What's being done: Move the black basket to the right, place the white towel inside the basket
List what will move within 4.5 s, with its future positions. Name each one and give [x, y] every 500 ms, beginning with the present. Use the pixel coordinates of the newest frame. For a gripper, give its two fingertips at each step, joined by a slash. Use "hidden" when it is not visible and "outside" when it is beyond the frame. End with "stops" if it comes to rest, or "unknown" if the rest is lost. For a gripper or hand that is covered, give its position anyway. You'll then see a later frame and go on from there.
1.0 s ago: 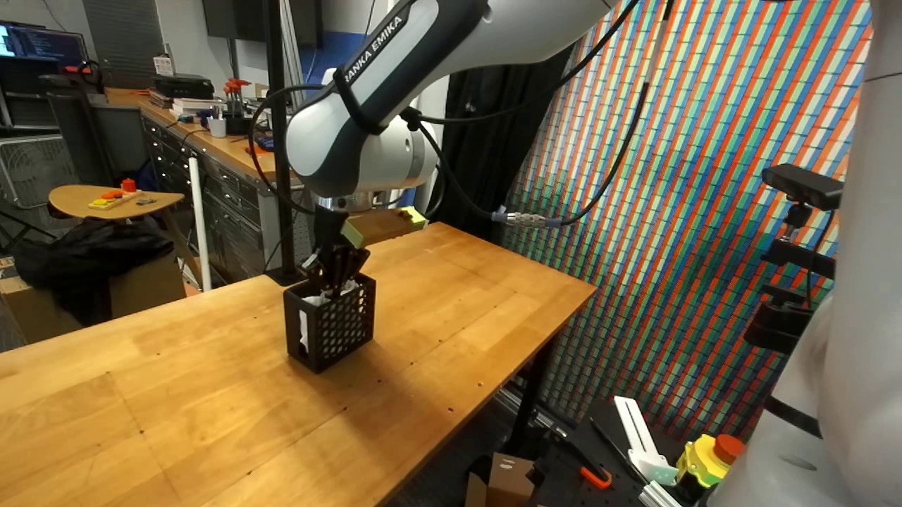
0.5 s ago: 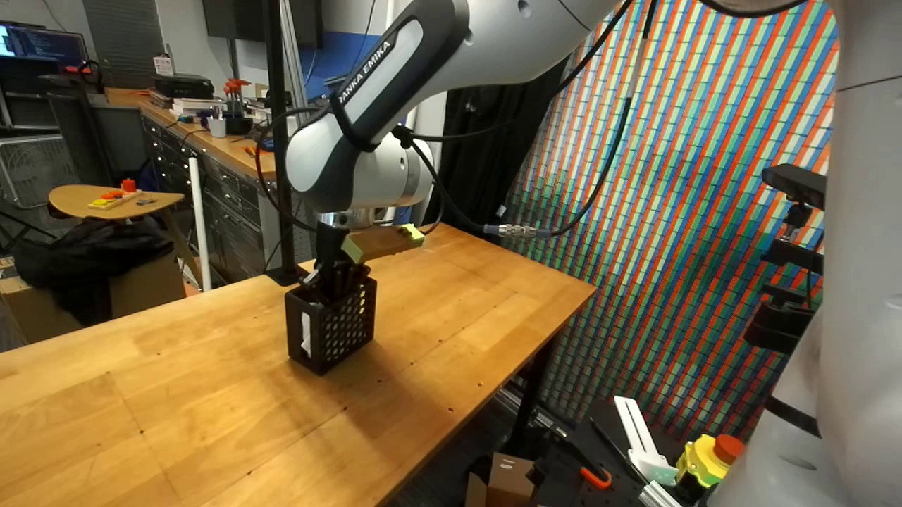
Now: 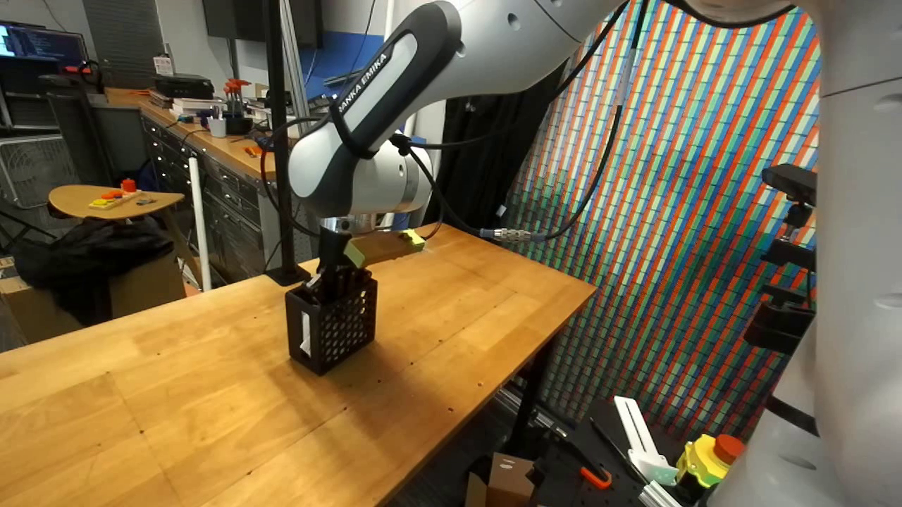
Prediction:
gripper: [335, 323]/[334, 323] [333, 304]/[333, 304] [336, 283]/[335, 283] [347, 284]/[347, 285] [353, 292]/[352, 292] [354, 316]/[354, 316] [352, 319]/[352, 319] [348, 312]/[347, 312] [327, 283]/[327, 283] [324, 262]/[323, 262]

